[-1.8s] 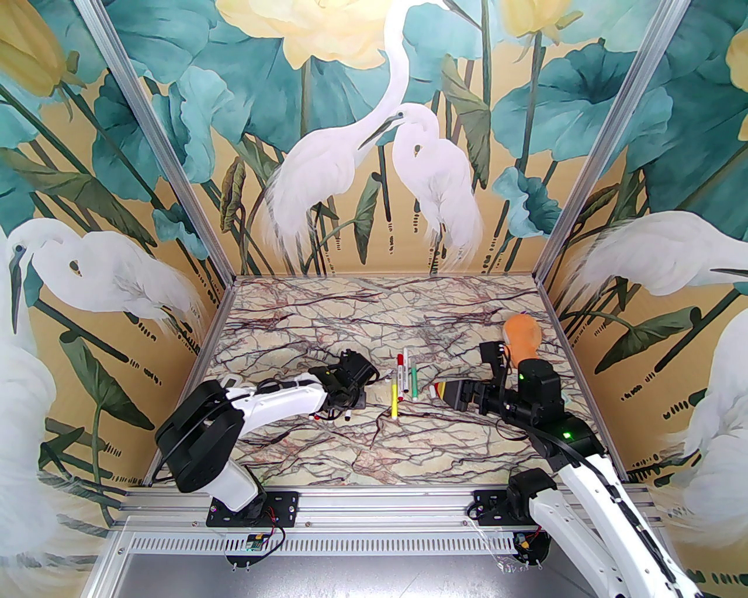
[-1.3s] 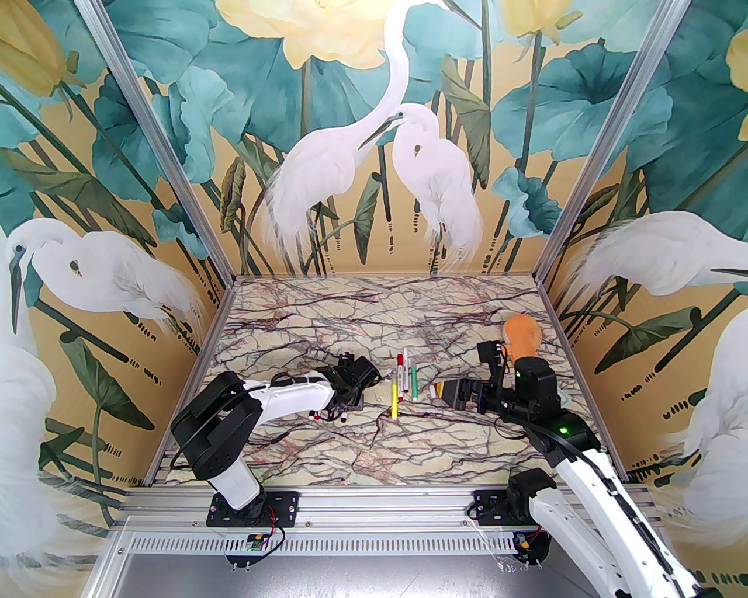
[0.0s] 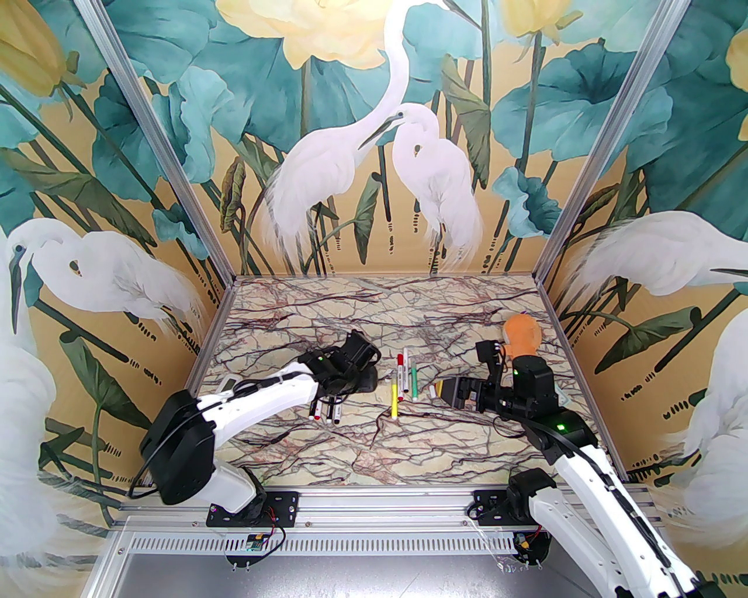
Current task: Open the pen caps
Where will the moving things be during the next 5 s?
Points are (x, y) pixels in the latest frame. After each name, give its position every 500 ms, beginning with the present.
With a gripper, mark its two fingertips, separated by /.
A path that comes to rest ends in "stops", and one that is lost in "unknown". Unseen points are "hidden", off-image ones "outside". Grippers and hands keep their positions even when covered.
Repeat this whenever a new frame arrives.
clear highlighter cap: (394, 376) hidden hidden hidden hidden hidden hidden (388, 376) (402, 379) (410, 377) (413, 376)
left gripper: (359, 381)/(373, 383) (382, 391)/(396, 394) (385, 394)/(398, 396) (385, 395)/(396, 397) (384, 394)/(393, 397) (382, 394)/(390, 396) (381, 393)/(387, 396) (381, 391)/(386, 395) (393, 398)/(397, 403) (401, 399)/(404, 403) (403, 397)/(407, 402)
right gripper: (436, 387)/(439, 392) (436, 388)/(439, 394) (436, 389)/(439, 395) (436, 389)/(440, 395) (436, 389)/(440, 395) (437, 389)/(440, 395) (437, 387)/(440, 393) (435, 381)/(440, 388) (419, 371)/(424, 379) (405, 365)/(411, 374) (400, 368)/(407, 377)

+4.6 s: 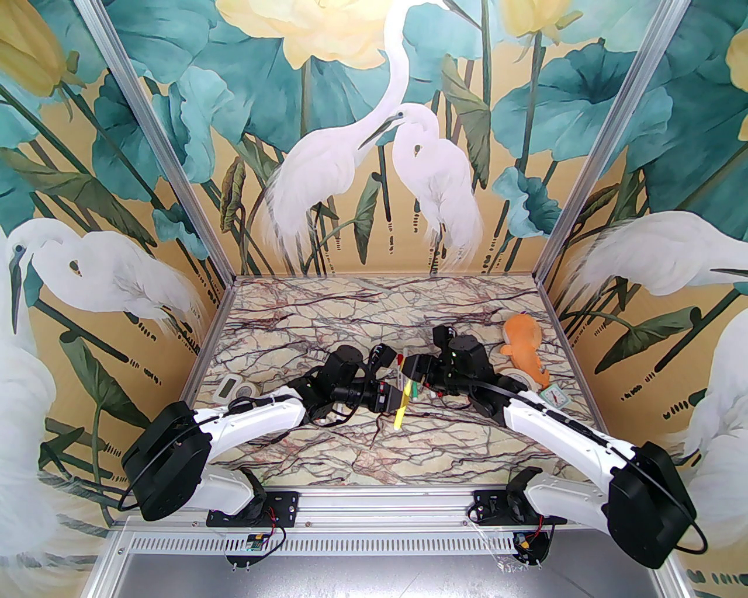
yellow highlighter: (404, 403) (406, 402) (405, 403) (404, 399) (406, 398) (405, 397) (402, 396) (400, 395) (385, 393) (374, 392) (376, 394)
left gripper: (402, 398)/(406, 403) (403, 398)/(407, 402) (405, 400)/(408, 405) (407, 402)/(410, 407) (412, 405)/(413, 409) (410, 405)/(411, 409) (407, 405)/(408, 409) (404, 404)/(406, 409) (392, 401)/(393, 406) (382, 399)/(382, 403) (383, 400)/(383, 405)
right gripper: (402, 364)/(409, 374) (400, 369)/(407, 378) (402, 372)/(407, 378) (399, 367)/(402, 372) (402, 365)/(404, 369) (414, 360)/(415, 365) (427, 355)/(428, 360) (439, 350)/(441, 355) (449, 369)/(452, 373) (457, 384)/(461, 387) (457, 385)/(463, 386)

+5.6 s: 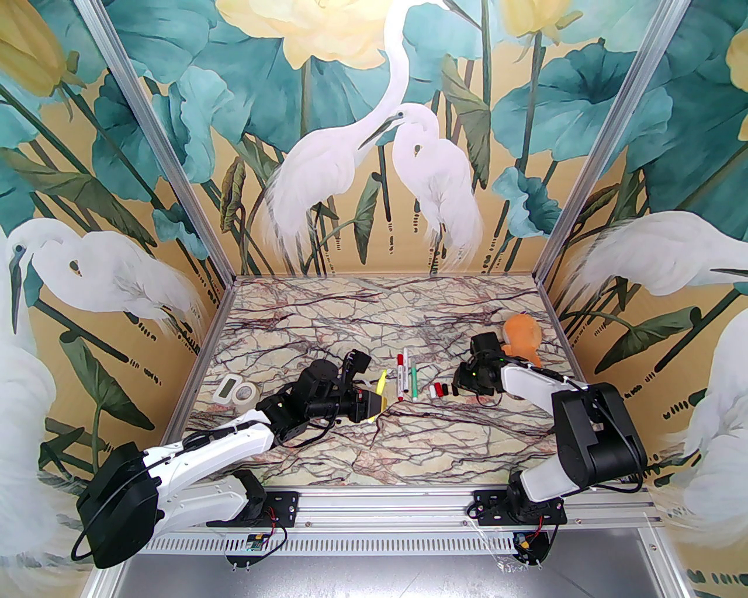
yellow highlighter: (379, 396) (374, 396) (360, 393) (355, 391) (353, 395) (351, 398) stops
left gripper: (383, 402)/(385, 406) (377, 401)/(380, 405) (359, 398)/(366, 399) (353, 396)/(360, 397) (349, 398)/(356, 399) (347, 399)/(356, 401) (346, 397)/(360, 398) (362, 385)/(376, 387) (389, 373)/(402, 376) stops
right gripper: (457, 385)/(465, 385) (455, 371)/(461, 376) (445, 374)/(449, 381) (441, 380)/(444, 387) stops

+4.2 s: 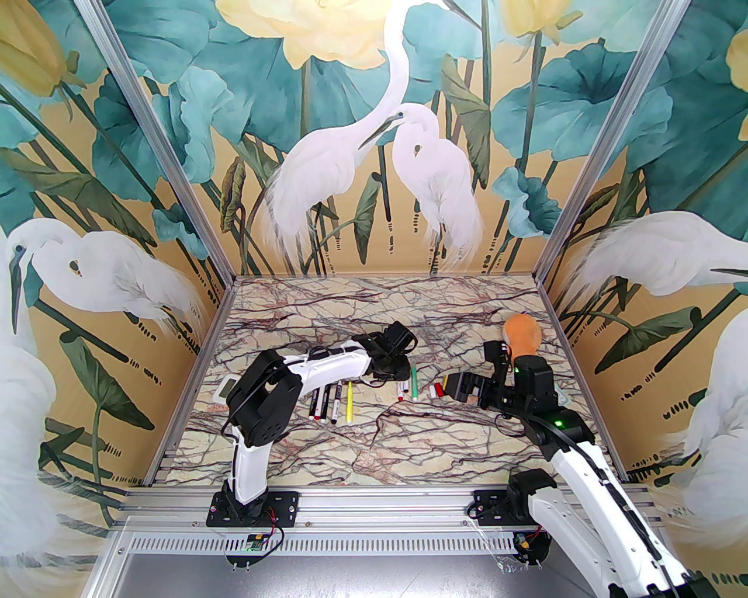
white marker with red end: (401, 380) (401, 380) (396, 379) (391, 378) (384, 382) (388, 394) (403, 403) (413, 402) stops
red marker cap: hidden hidden hidden hidden (390, 361) (398, 369) (413, 379) (421, 379) (422, 378) hidden hidden
left gripper: (394, 373)/(407, 375) (394, 372)/(405, 375) (394, 371)/(401, 374) (389, 371)/(396, 373) (384, 374)/(391, 376) (389, 386)/(395, 389) (404, 398)/(408, 403) (415, 396)/(417, 401) stops
right gripper: (442, 380)/(445, 387) (443, 380)/(446, 387) (443, 381)/(446, 388) (443, 380)/(446, 387) (442, 379)/(446, 386) (432, 374)/(436, 382) (413, 368)/(418, 376) (409, 368)/(414, 375) stops

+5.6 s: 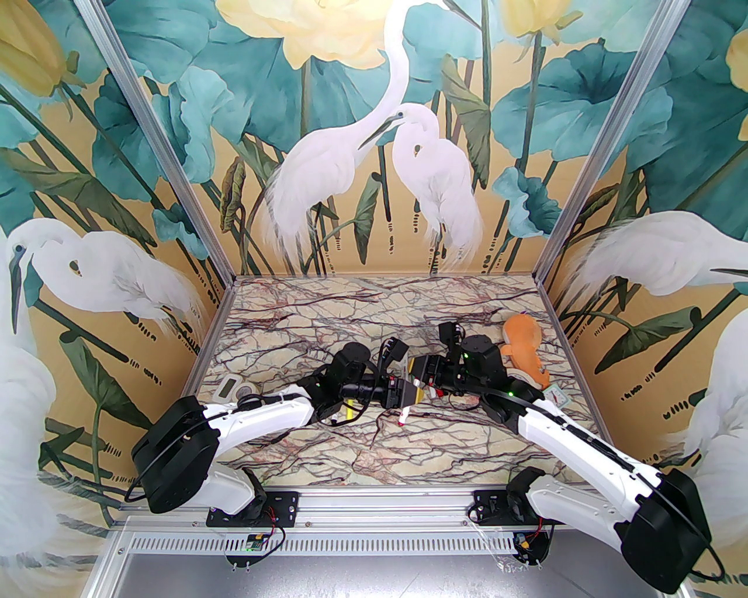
white marker with red end: (411, 398) (411, 399) (407, 400) (406, 401) (403, 415) (387, 399) (373, 394) stops
left gripper: (421, 394)/(422, 398) (422, 396)/(423, 401) (421, 397)/(420, 402) (420, 398)/(418, 403) (417, 412)/(416, 417) (400, 396)/(399, 400) (386, 391)/(386, 396) (383, 394)/(383, 398) stops
right gripper: (409, 364)/(410, 369) (410, 364)/(410, 369) (406, 364)/(406, 369) (412, 357)/(411, 362) (436, 332)/(435, 336) (437, 375)/(438, 380) (434, 402)/(437, 405) (429, 408)/(434, 410) stops

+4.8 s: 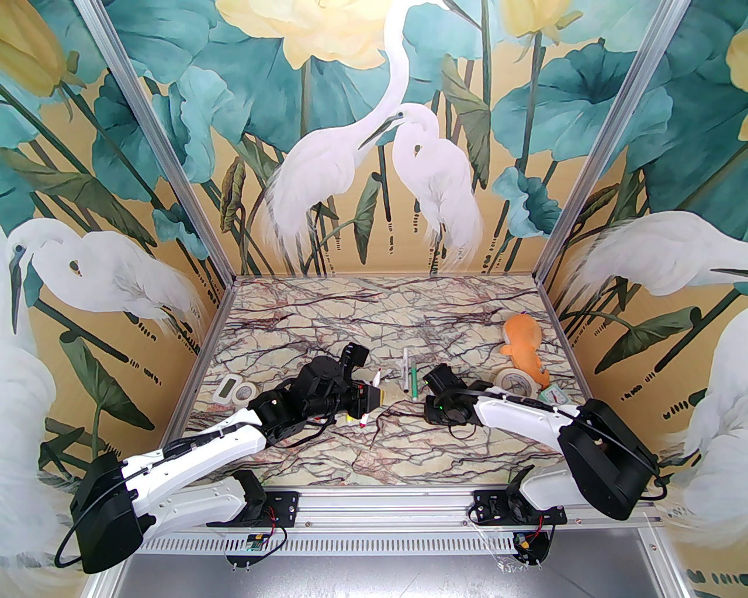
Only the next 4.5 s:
white marker with red end: (370, 397) (367, 397) (364, 396) (365, 397) (365, 399) (363, 402) (360, 403) stops
left gripper: (382, 395)/(383, 399) (373, 395)/(377, 398) (365, 395)/(371, 396) (363, 396)/(370, 397) (362, 398)/(370, 399) (359, 399)/(370, 400) (362, 393)/(377, 396) (380, 378)/(395, 381) (399, 369)/(412, 372) (400, 370)/(411, 373)
right gripper: (427, 406)/(436, 410) (425, 406)/(433, 410) (424, 405)/(429, 411) (419, 408)/(423, 414) (416, 411)/(420, 418) (416, 413)/(420, 420) (417, 413)/(420, 420) (422, 411)/(425, 418) (427, 410)/(430, 417) (428, 411)/(431, 418)

